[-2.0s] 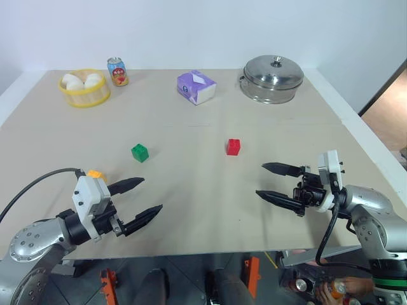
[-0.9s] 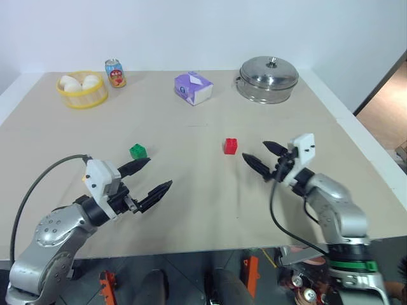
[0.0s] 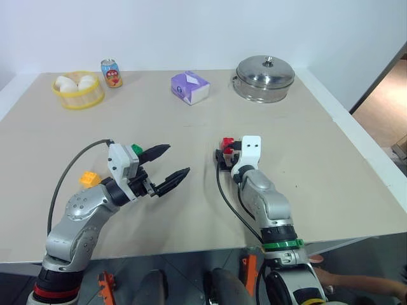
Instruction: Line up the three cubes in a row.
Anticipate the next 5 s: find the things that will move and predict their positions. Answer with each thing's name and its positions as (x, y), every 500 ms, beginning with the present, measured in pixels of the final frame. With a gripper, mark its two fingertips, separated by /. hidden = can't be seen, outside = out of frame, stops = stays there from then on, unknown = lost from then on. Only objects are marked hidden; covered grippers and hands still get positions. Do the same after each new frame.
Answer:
red cube: (228, 146) (228, 146) (220, 147) (216, 195) (216, 203) stops
green cube: (135, 153) (134, 153) (134, 153) (134, 154) (134, 154) (135, 154) (136, 153) (135, 153) (133, 151) (142, 164) (163, 191)
left gripper: (170, 146)/(190, 168) (172, 142)/(193, 165) (164, 158)/(181, 183) (163, 180)/(174, 213) (164, 185)/(174, 219) (148, 169)/(166, 195) (126, 142)/(152, 155) (127, 136)/(147, 148) (135, 143)/(151, 152) (152, 159)/(160, 169) (179, 187)/(182, 200)
right gripper: (230, 145)/(217, 150) (233, 140)/(223, 146) (222, 146)/(212, 155) (216, 188)/(212, 205) (212, 192)/(213, 215) (201, 169)/(204, 198) (192, 138)/(189, 167) (188, 139)/(184, 168) (193, 134)/(185, 162) (205, 143)/(198, 172) (217, 162)/(216, 194)

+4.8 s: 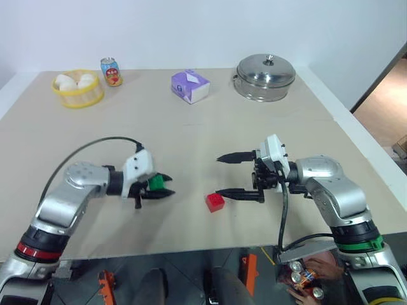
green cube: (156, 183) (174, 203) (177, 204) stops
yellow cube: hidden (90, 179) (90, 179) (90, 179) hidden (90, 179) (90, 179) (89, 179) (119, 193) (141, 205) (141, 208)
left gripper: (172, 179)/(176, 192) (189, 199)/(192, 213) (192, 199)/(194, 213) (193, 196)/(196, 218) (186, 169)/(193, 198) (126, 156)/(145, 175) (85, 165)/(109, 173) (84, 171)/(105, 176) (125, 188)/(134, 197) (153, 201)/(154, 214) (154, 201)/(154, 221)
right gripper: (217, 159)/(215, 191) (218, 165)/(218, 199) (218, 167)/(218, 200) (218, 167)/(218, 200) (219, 162)/(219, 196) (203, 150)/(203, 185) (190, 145)/(190, 180) (189, 145)/(188, 180) (197, 156)/(200, 192) (206, 167)/(209, 204) (207, 168)/(211, 205)

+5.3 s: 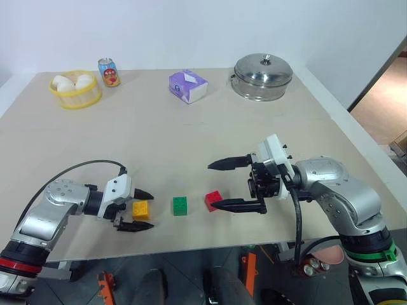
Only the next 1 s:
left gripper: (154, 198)/(154, 226) (162, 152)/(169, 179) (112, 147)/(137, 155)
right gripper: (207, 167)/(211, 205) (214, 152)/(212, 186) (243, 142)/(224, 153)

